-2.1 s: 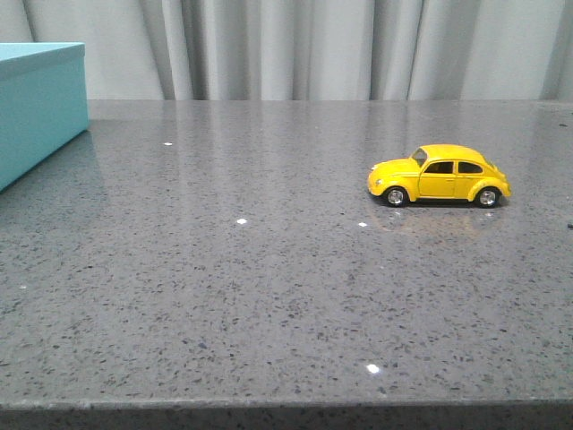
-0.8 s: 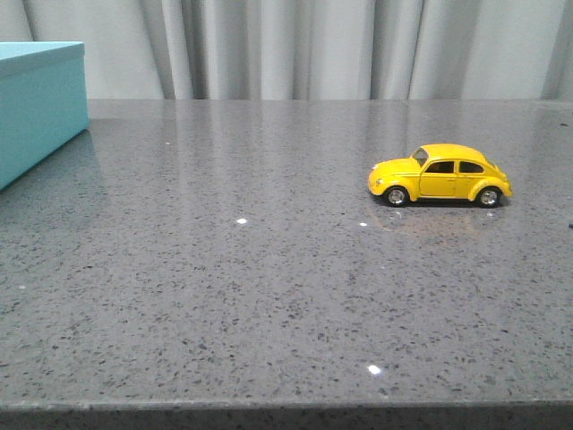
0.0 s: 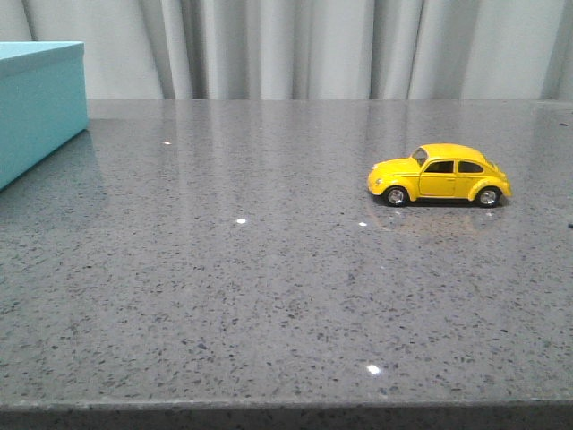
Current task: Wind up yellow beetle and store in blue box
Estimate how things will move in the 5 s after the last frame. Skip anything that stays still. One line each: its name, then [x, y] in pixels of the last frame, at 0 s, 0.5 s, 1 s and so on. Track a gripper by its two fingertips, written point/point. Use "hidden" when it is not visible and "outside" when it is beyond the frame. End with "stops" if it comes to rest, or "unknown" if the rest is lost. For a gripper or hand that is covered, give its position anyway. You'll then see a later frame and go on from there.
yellow toy beetle car: [440, 176] [440, 176] [440, 176] [440, 176] [440, 176] [440, 176] [437, 176] [442, 176] [469, 176] [535, 178] [560, 181]
robot's right gripper: outside outside outside outside [413, 62]/[472, 76] [403, 116]/[463, 125] [399, 141]/[459, 149] [402, 146]/[462, 153] [435, 150]/[498, 151] [520, 155]/outside outside

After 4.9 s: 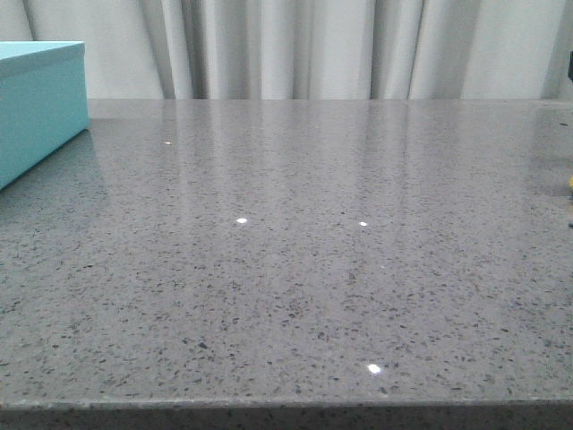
yellow toy beetle car: [571, 183] [514, 176] [241, 167] [98, 160] [98, 160] [98, 160] [98, 160] [98, 160] [98, 160] [109, 127] hidden
robot's left gripper: outside outside outside outside outside outside/[73, 5] [106, 55]/[110, 80] [109, 102]/[110, 127] [112, 120]/[113, 142] [116, 77]/[120, 95] outside

